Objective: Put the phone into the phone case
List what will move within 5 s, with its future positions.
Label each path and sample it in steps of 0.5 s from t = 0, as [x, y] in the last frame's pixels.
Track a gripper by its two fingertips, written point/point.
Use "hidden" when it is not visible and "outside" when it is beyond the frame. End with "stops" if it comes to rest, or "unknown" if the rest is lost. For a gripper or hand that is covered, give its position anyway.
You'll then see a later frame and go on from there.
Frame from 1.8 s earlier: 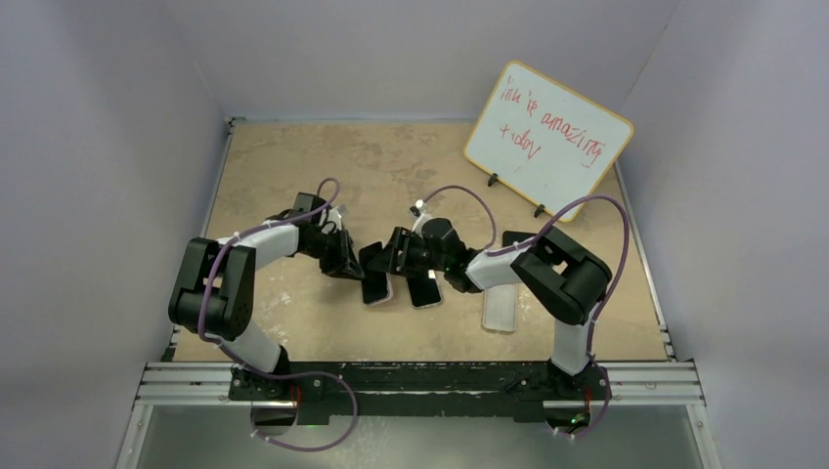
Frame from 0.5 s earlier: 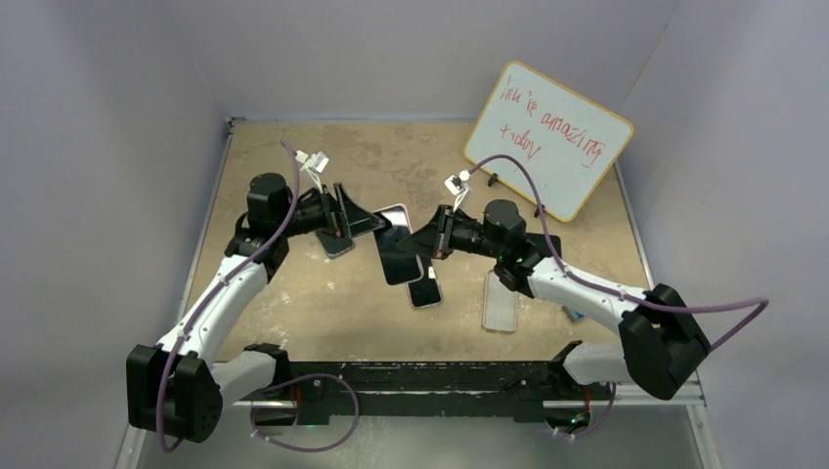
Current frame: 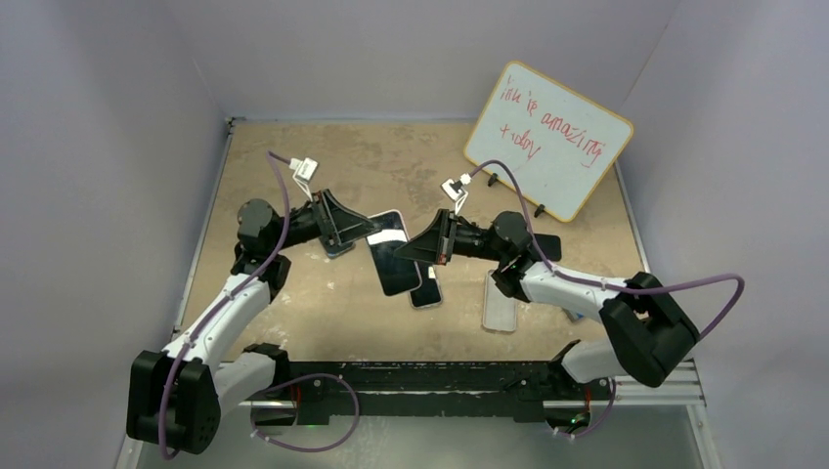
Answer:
phone in pink case: [394, 253] [392, 253] [391, 244] [392, 232] [393, 228] [395, 222] [397, 221] [398, 223] stops
robot's left gripper: [378, 222]/[380, 224] [380, 223]/[381, 223] [378, 227]/[384, 224] [379, 233]/[384, 230] [381, 235]/[382, 234] [379, 240]/[384, 235] [382, 241]/[383, 241] [378, 246]/[385, 240] [385, 231]/[387, 229] stops
robot's right gripper: [394, 251]/[394, 251] [393, 251]/[393, 251] [392, 242]/[392, 242] [394, 230]/[394, 231] [395, 230]/[396, 230] [398, 218]/[398, 218] [399, 218]/[399, 218] [400, 223]/[400, 223] [396, 226]/[397, 226] [395, 228]/[399, 233] [400, 244]/[404, 248]

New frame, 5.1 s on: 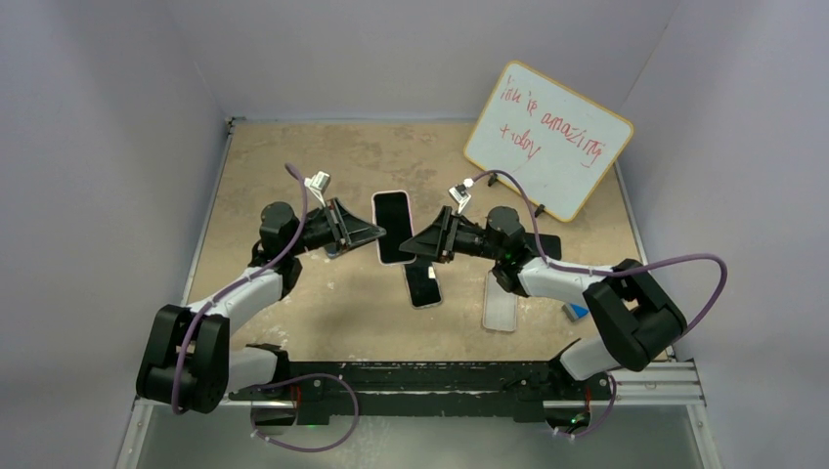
phone in pink case: [394, 228] [394, 229] [393, 230] [392, 233] [393, 233] [396, 229] [403, 227] [425, 238] [447, 249] [455, 266] [447, 269]
robot's left gripper: [384, 231]/[385, 230] [384, 232]/[384, 231] [383, 233]/[384, 232] [379, 236]/[381, 235] [379, 237]/[381, 236] [381, 250]/[385, 244] [384, 252]/[385, 250] [371, 260]/[388, 250] [336, 238]/[367, 230] [306, 234]/[341, 226] [309, 227]/[343, 220]
robot's right gripper: [400, 247]/[404, 250] [400, 250]/[403, 253] [401, 256]/[402, 257] [400, 258]/[401, 259] [401, 260]/[401, 260] [404, 249]/[404, 249] [406, 252]/[406, 252] [419, 260]/[419, 260] [456, 270]/[456, 270] [465, 285]/[466, 286] [455, 289]/[456, 289]

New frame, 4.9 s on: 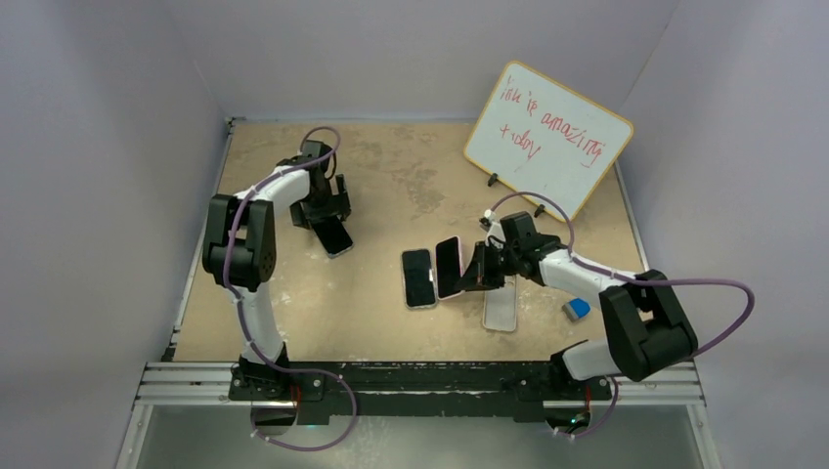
phone in pink case: [449, 268] [433, 275] [439, 281] stops
phone in grey case: [418, 279] [402, 282] stops
phone in clear case: [332, 232] [333, 231] [356, 259] [361, 282] stops
black phone: [532, 246] [532, 246] [532, 246] [532, 246] [532, 246] [532, 246] [532, 246] [532, 246] [525, 237] [509, 228] [482, 228]
robot's left gripper: [308, 227]/[342, 219] [317, 225]/[345, 221] [341, 250]/[369, 253] [348, 270]/[375, 275] [354, 260]/[387, 266] [353, 251]/[387, 258] [350, 249]/[384, 257] stops
robot's right gripper: [456, 289]/[457, 289] [439, 297]/[440, 298] [441, 304]/[458, 311] [467, 251]/[490, 271] [490, 234]/[523, 237] [497, 261]/[519, 239] [515, 254]/[532, 228] [517, 254]/[528, 228] [513, 246]/[524, 227] [487, 226]/[505, 213] [463, 218]/[486, 212]

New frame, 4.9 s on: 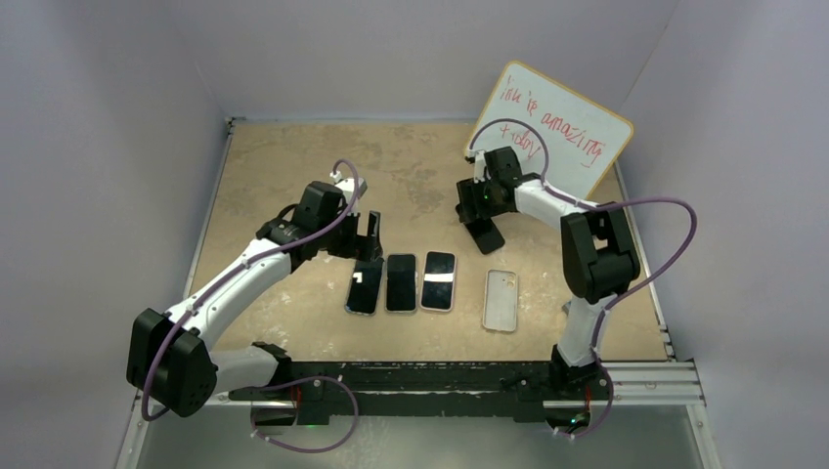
black phone: [482, 228] [482, 231] [487, 240] [487, 242] [486, 243] [485, 244] [485, 238] [496, 271] [504, 300] stops
robot's right gripper: [464, 219]/[486, 212] [467, 220]/[490, 217] [469, 231]/[493, 225] [468, 246]/[494, 230] [471, 244]/[491, 233] [472, 243]/[497, 240] [473, 232]/[498, 231] [486, 256]/[514, 258] [491, 291]/[519, 294] [489, 294]/[517, 295] [494, 291]/[522, 290]

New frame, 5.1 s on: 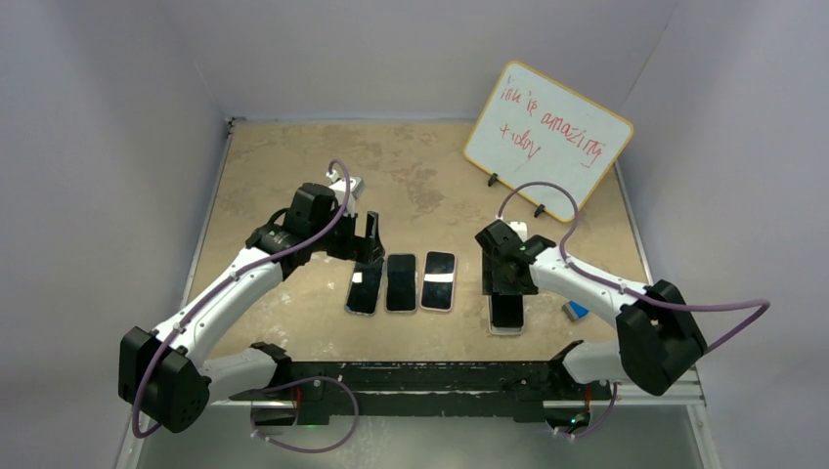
black phone: [506, 301] [506, 303] [505, 303] [505, 303] [499, 304] [482, 297] [472, 290] [469, 284] [466, 280] [452, 260] [436, 250]
off-white phone case: [505, 304] [505, 304] [505, 304] [505, 304] [499, 305] [482, 298] [472, 291] [469, 286] [466, 281] [452, 260] [436, 250]
robot's left gripper: [349, 243]/[383, 252] [349, 243]/[383, 252] [368, 247]/[396, 254] [379, 251]/[405, 256] [377, 258]/[403, 261] [405, 256]/[424, 251] [426, 246]/[439, 238] [439, 249]/[451, 241] [450, 254]/[452, 253] [442, 245]/[444, 245] [420, 224]/[420, 224]
robot's right gripper: [493, 291]/[521, 291] [487, 294]/[524, 293] [490, 287]/[528, 293] [485, 292]/[521, 297] [483, 293]/[512, 295] [459, 285]/[486, 282] [447, 268]/[473, 263] [445, 267]/[471, 261] [445, 267]/[470, 261] [445, 257]/[477, 251] [446, 234]/[466, 227]

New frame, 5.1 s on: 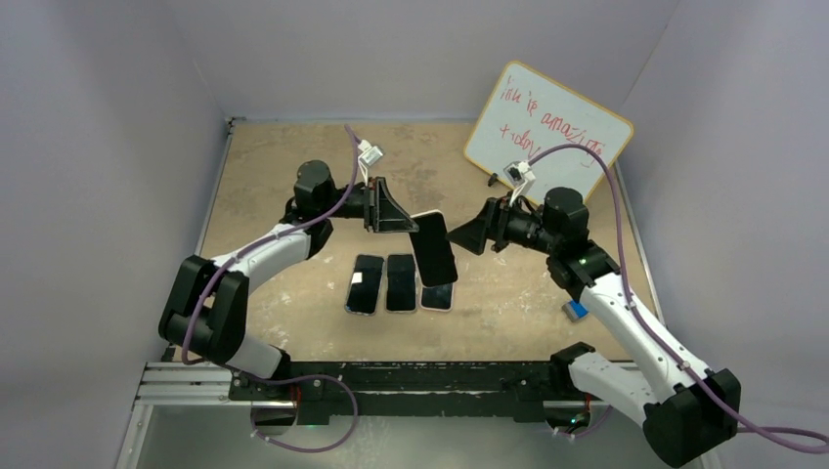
black phone: [433, 249] [432, 253] [433, 256] [431, 250] [428, 240] [425, 229] stops
off-white phone case: [433, 249] [432, 253] [433, 256] [431, 250] [428, 240] [425, 229] stops
robot's right gripper: [446, 236]/[462, 228] [440, 253]/[443, 246] [441, 251]/[441, 251] [436, 252]/[438, 249] [437, 236]/[437, 236] [432, 222]/[433, 222] [431, 225]/[435, 223] [428, 255]/[433, 251] [429, 258]/[429, 258] [428, 249]/[431, 249] [430, 241]/[430, 241]

